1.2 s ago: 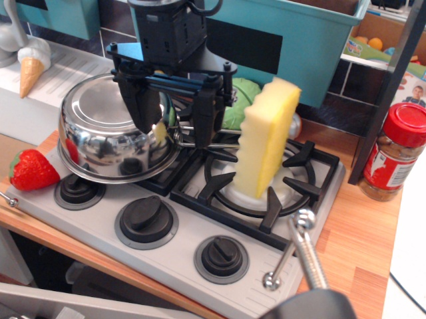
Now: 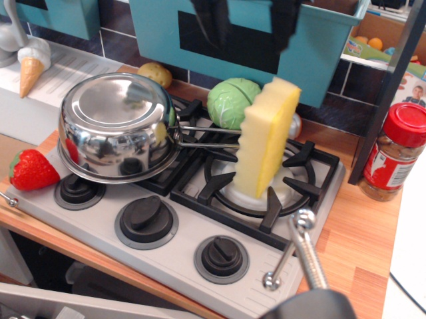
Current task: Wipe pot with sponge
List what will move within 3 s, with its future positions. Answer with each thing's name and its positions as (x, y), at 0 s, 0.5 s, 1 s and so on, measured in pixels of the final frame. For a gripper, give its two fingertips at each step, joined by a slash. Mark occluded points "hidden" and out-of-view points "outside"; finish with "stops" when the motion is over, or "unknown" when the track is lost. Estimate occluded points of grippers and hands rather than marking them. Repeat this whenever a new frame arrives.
yellow sponge: (266, 138) (266, 138) (266, 138) (244, 107) (186, 66) (113, 51) (105, 65)
black robot gripper: (218, 47)/(280, 51) (226, 79)/(283, 88) (234, 112)/(287, 124) (220, 94)/(259, 103) (168, 52)/(191, 56) (95, 36)/(112, 37) (89, 49)/(103, 54)

